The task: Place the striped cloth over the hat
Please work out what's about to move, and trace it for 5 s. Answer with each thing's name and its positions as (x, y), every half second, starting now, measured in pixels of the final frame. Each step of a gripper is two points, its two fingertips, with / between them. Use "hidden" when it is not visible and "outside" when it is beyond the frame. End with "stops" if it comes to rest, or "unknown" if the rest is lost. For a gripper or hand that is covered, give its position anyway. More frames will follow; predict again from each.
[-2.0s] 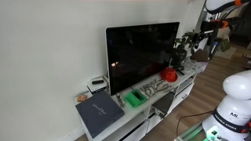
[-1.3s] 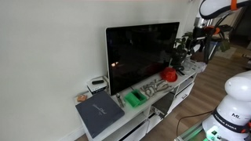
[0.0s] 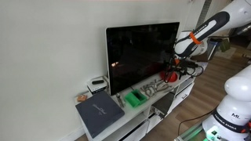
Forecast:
gripper: (179, 79)/(167, 77) (177, 80)/(166, 78) (174, 87)/(163, 85) (167, 93)/(157, 89) (159, 92)/(150, 88) (155, 92)/(148, 88) (152, 91)/(147, 88) (151, 88)/(148, 86) (151, 87)/(148, 86) (151, 88)/(151, 88) (150, 81)/(150, 81)

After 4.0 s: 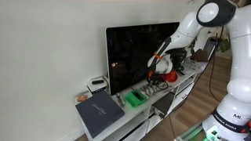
striped cloth: (155, 87) (155, 86) (156, 85) (158, 80) (163, 75) (165, 75) (168, 72) (171, 70) stops
gripper: (151, 87)/(148, 86) (151, 88)/(151, 88) (150, 81)/(150, 81) (158, 65)/(158, 65) (171, 56)/(171, 56) (170, 56)/(170, 56) (175, 48)/(175, 47) (178, 43)/(178, 43) (177, 43)/(177, 43) (179, 44)/(179, 44) (179, 44)/(179, 44)

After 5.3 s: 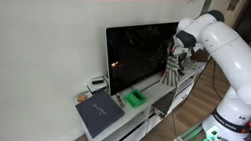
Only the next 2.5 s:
gripper: (178, 46)/(178, 45) (180, 49)/(180, 49) (181, 53)/(181, 52) (180, 55)/(177, 51) (181, 54)/(175, 51) (185, 54)/(176, 52)

